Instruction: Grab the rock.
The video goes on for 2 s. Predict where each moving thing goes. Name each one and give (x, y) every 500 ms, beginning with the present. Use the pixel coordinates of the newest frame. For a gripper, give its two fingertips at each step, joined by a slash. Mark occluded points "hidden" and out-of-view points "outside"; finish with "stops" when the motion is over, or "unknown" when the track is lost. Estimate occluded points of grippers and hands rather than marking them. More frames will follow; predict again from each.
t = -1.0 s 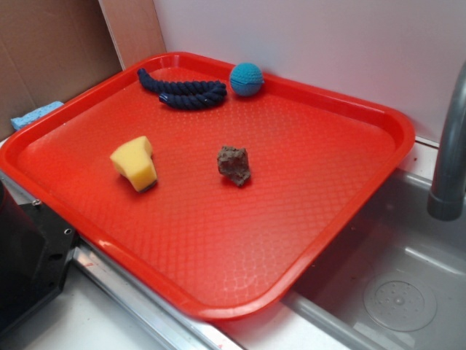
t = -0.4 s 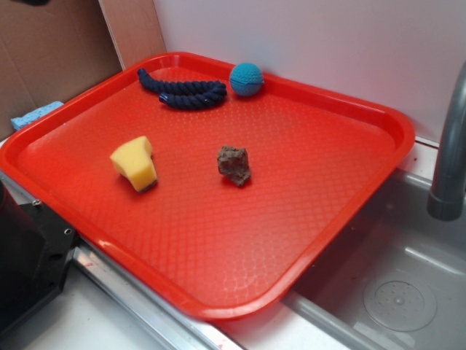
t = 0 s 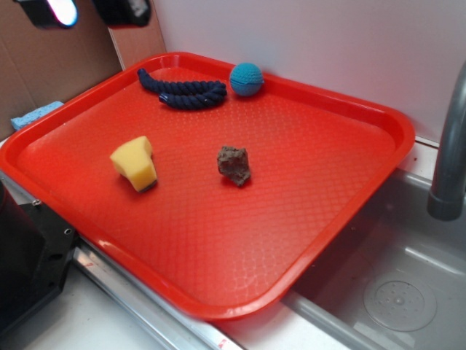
robot's right gripper: (71, 25)/(128, 24) (147, 86)/(206, 81) (189, 135)/(247, 134) (218, 168)/(271, 170) (226, 168)/(265, 169)

